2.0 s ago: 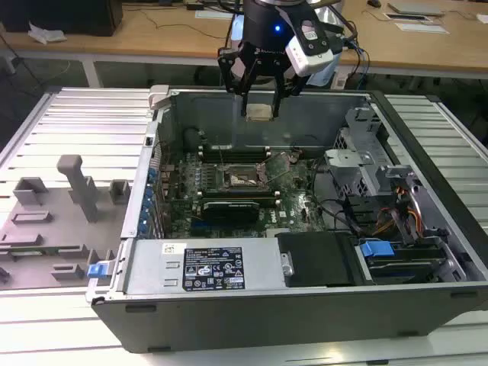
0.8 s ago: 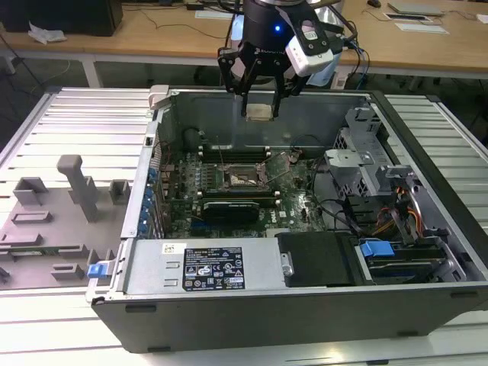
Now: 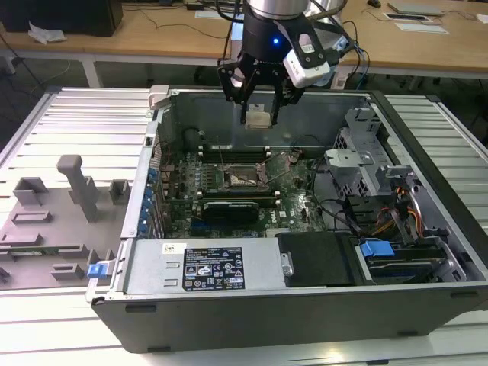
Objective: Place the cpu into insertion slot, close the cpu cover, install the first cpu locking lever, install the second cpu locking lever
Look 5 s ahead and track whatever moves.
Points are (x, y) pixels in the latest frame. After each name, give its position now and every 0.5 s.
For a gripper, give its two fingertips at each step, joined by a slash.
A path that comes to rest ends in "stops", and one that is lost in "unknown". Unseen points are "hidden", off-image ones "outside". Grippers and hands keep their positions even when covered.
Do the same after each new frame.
square silver CPU: (258, 120) (257, 124) (257, 129) (257, 132) (257, 135) (257, 138) (257, 139) (258, 141) (258, 142) stops
gripper: (271, 122)/(245, 121) (270, 127)/(244, 126) (269, 131)/(244, 130) (270, 134)/(244, 132) (270, 139)/(245, 135) (271, 143)/(247, 137) (271, 145)/(249, 136) (272, 147)/(251, 137) (272, 149)/(253, 137) (272, 152)/(255, 138) (271, 154)/(257, 140)

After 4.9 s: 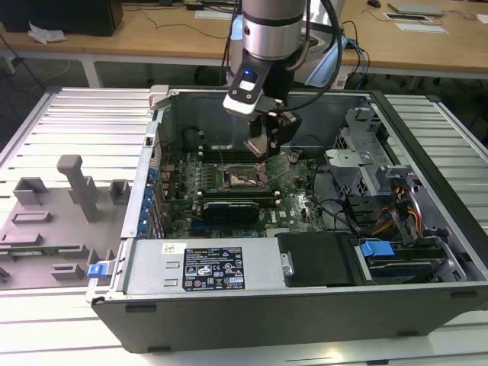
square silver CPU: (258, 145) (259, 147) (259, 149) (259, 150) (258, 152) (256, 154) (253, 156) (251, 159) (249, 161) (248, 163) (246, 165)
gripper: (271, 154)/(257, 140) (270, 156)/(259, 141) (269, 158)/(260, 142) (268, 160)/(262, 144) (266, 162)/(262, 146) (261, 164)/(257, 147) (259, 165)/(255, 148) (257, 168)/(253, 152) (256, 172)/(252, 155) (253, 174)/(250, 157) (250, 176)/(248, 160)

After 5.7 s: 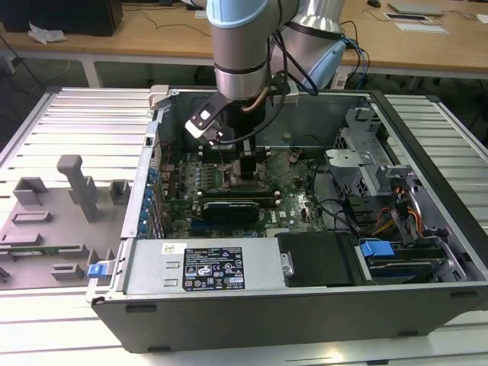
gripper: (247, 178)/(245, 162) (246, 180)/(245, 164) (246, 182)/(244, 166) (245, 184)/(244, 168) (245, 184)/(244, 168) (245, 185)/(244, 169) (245, 186)/(244, 167) (246, 182)/(244, 162) (246, 181)/(244, 162) (245, 175)/(245, 169) (245, 172)/(245, 172)

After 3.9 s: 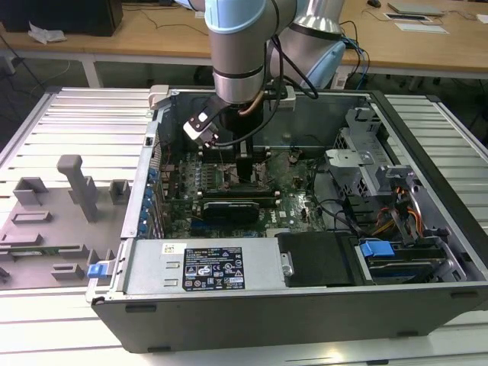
gripper: (246, 181)/(244, 161) (245, 176)/(245, 168) (245, 172)/(245, 172) (243, 172)/(243, 172) (244, 171)/(244, 171) (244, 164)/(244, 164) (245, 158)/(245, 158) (245, 157)/(245, 157) (245, 157)/(245, 157) (245, 157)/(245, 157) (253, 157)/(253, 157)

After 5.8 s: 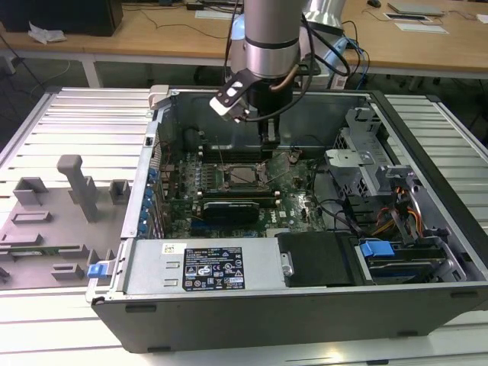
metal CPU socket cover: (275, 167) (275, 167) (275, 167) (275, 167) (275, 167) (275, 167) (275, 167) (275, 167) (273, 166) (268, 165) (264, 165)
gripper: (267, 157)/(267, 157) (279, 157)/(279, 157) (291, 157)/(291, 157) (296, 158)/(296, 157) (299, 158)/(299, 158) (297, 159)/(297, 158) (295, 161)/(295, 161) (295, 161)/(295, 161) (290, 161)/(290, 161) (284, 161)/(284, 161) (279, 161)/(279, 161)

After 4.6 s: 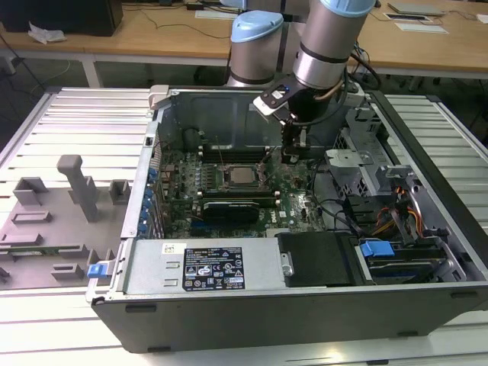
metal CPU socket cover: (267, 165) (263, 165) (259, 165) (253, 169) (243, 176) stops
gripper: (283, 161)/(283, 161) (277, 161)/(277, 161) (269, 161)/(269, 161) (263, 161)/(263, 161) (259, 162)/(259, 161) (254, 162)/(254, 162) (248, 164)/(248, 164) (243, 167)/(243, 167) stops

